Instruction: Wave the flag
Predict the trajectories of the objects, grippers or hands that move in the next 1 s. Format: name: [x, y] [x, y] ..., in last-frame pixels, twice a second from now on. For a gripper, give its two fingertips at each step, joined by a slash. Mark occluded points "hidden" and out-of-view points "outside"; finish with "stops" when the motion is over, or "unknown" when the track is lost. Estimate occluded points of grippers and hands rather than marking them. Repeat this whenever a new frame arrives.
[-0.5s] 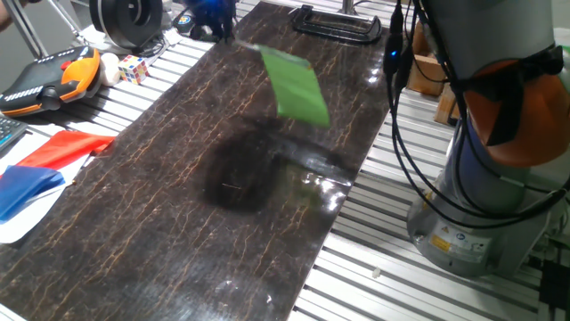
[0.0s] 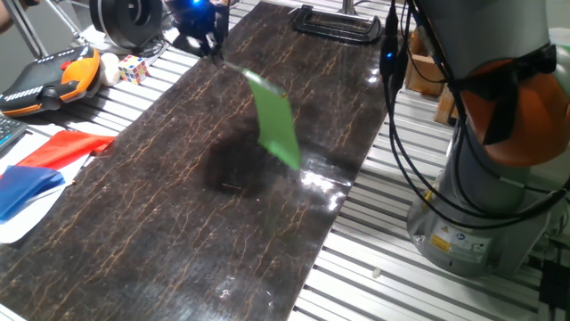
green flag: [274, 119] [261, 180] [261, 180]
gripper: [221, 61]/[221, 60] [207, 67]/[220, 61] [222, 46]/[222, 46]

